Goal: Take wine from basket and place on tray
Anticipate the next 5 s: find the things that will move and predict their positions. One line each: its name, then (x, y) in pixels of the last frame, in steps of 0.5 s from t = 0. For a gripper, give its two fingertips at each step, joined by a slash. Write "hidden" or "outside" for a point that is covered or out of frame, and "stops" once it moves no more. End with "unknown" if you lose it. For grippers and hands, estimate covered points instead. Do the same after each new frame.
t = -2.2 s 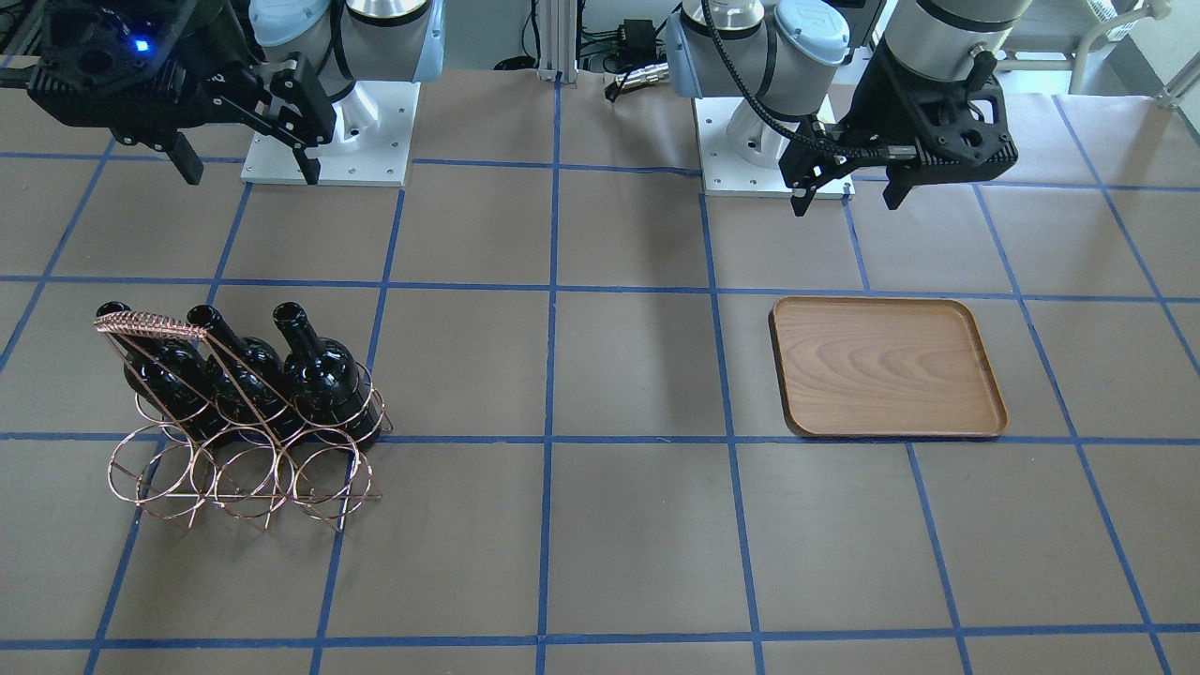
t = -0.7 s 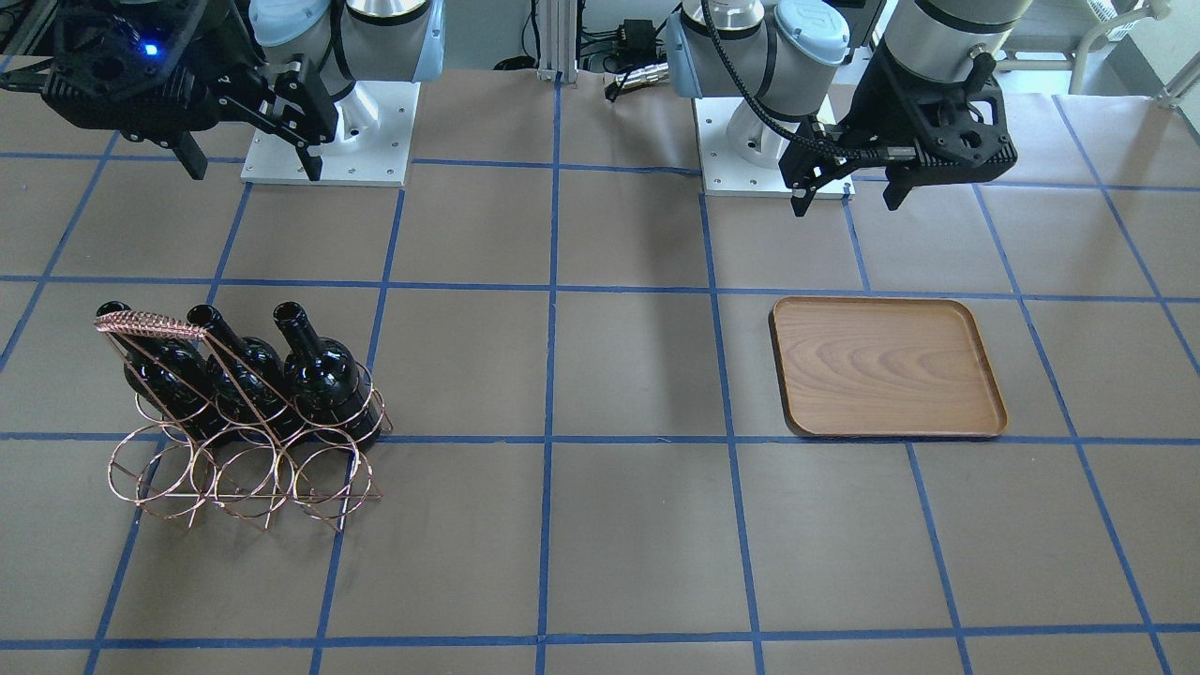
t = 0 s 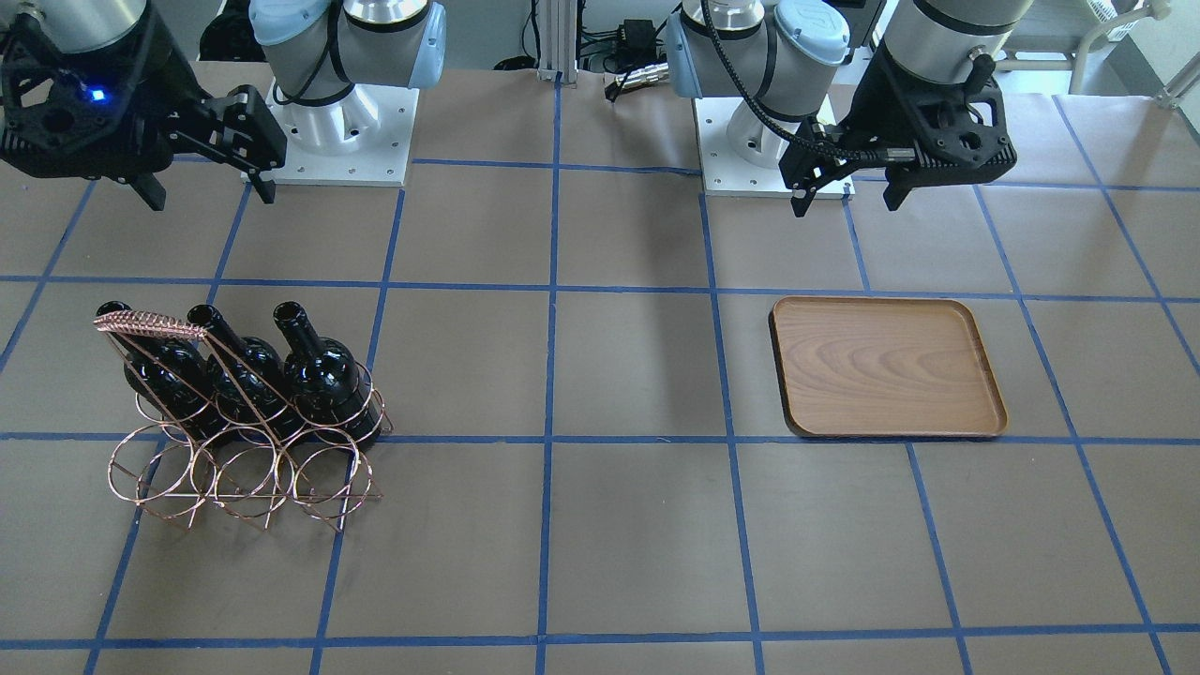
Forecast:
dark wine bottle: (244, 375) (244, 375) (244, 375) (244, 375) (244, 375) (229, 349) (205, 305) (197, 266) (369, 289) (520, 309) (560, 319)
robot's right gripper: (271, 198)/(167, 205) (223, 261)/(130, 268) (229, 302)/(145, 307) (238, 322)/(157, 327) (239, 326)/(175, 329) (229, 341)/(190, 344) (204, 326)/(170, 328) (144, 190)/(103, 190) (312, 155)/(275, 153) (522, 249)/(491, 246) (572, 263)/(543, 259)

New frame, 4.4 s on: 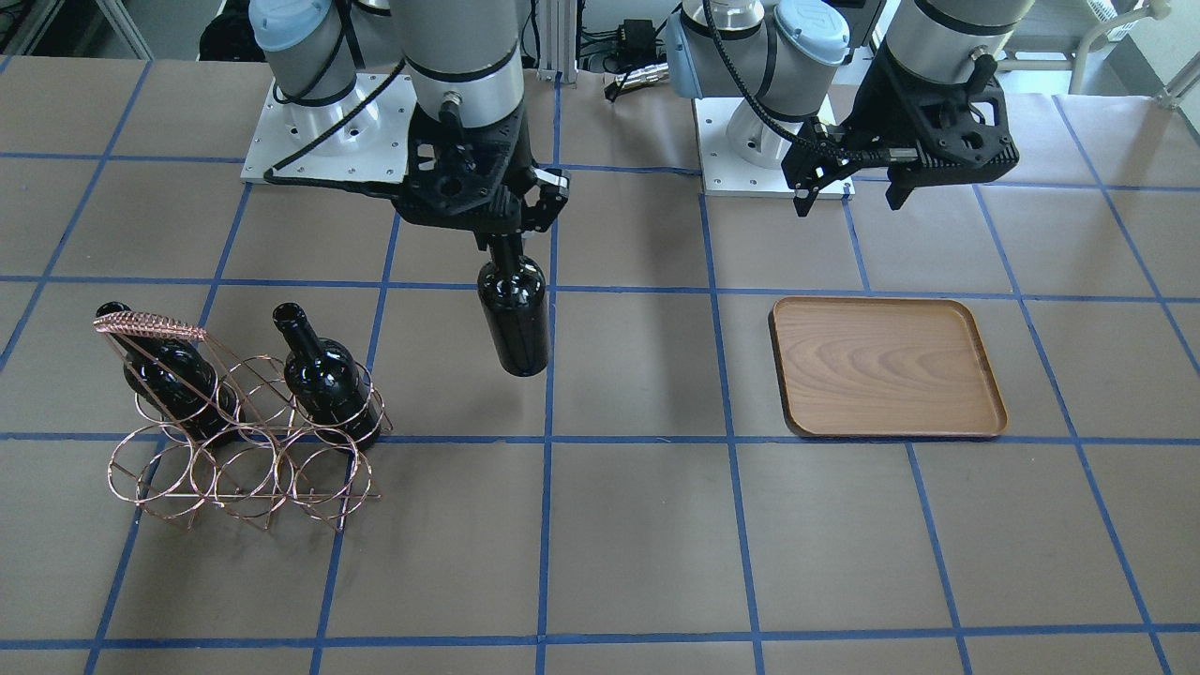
dark wine bottle: (514, 308) (553, 317) (591, 326) (595, 331) (599, 335) stops
robot's left gripper: (888, 203)/(803, 210) (895, 207)/(810, 215) (897, 208)/(812, 216) (896, 212)/(811, 220) (904, 217)/(820, 227) (900, 223)/(816, 232) (805, 221)/(715, 220) (711, 239)/(622, 232) (660, 281)/(578, 270) (645, 309)/(570, 298) (638, 306)/(580, 298)
robot's right gripper: (508, 243)/(477, 240) (564, 262)/(535, 258) (604, 270)/(576, 265) (615, 281)/(588, 274) (626, 287)/(583, 276) (514, 262)/(421, 256) (301, 187)/(188, 193) (298, 207)/(184, 210) (314, 210)/(202, 208) stops

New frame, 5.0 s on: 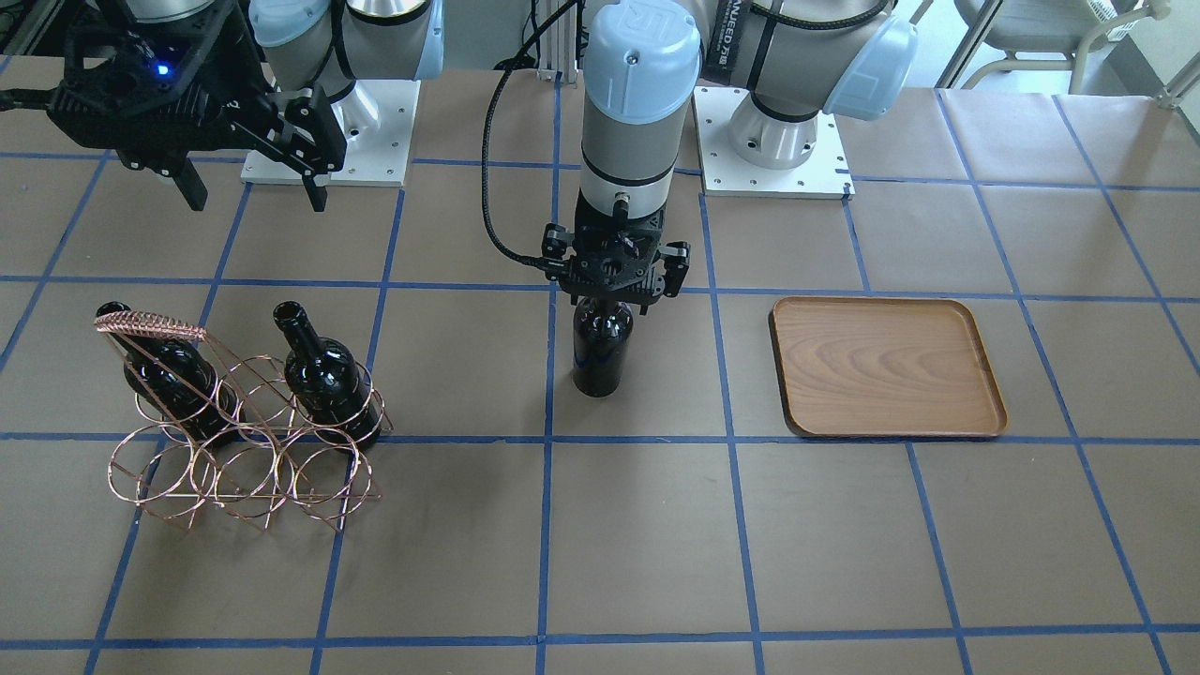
dark wine bottle: (602, 337) (604, 337) (613, 336) (733, 337) (852, 339) (917, 338) stops
robot's left gripper: (639, 306)/(579, 298) (624, 304)/(594, 300) (628, 297)/(601, 293) (710, 289)/(681, 285) (874, 297)/(843, 293) (995, 300)/(967, 297) (986, 309)/(961, 307) (996, 309)/(954, 307) (1021, 291)/(943, 296) (935, 277)/(846, 276) (851, 249)/(758, 242)
robot's right gripper: (317, 209)/(207, 208) (316, 210)/(205, 209) (315, 211)/(205, 210) (319, 217)/(210, 216) (324, 239)/(218, 237) (322, 240)/(215, 239) (317, 234)/(209, 233) (312, 229)/(200, 227) (315, 215)/(205, 214) (319, 209)/(210, 208) (327, 211)/(226, 212)

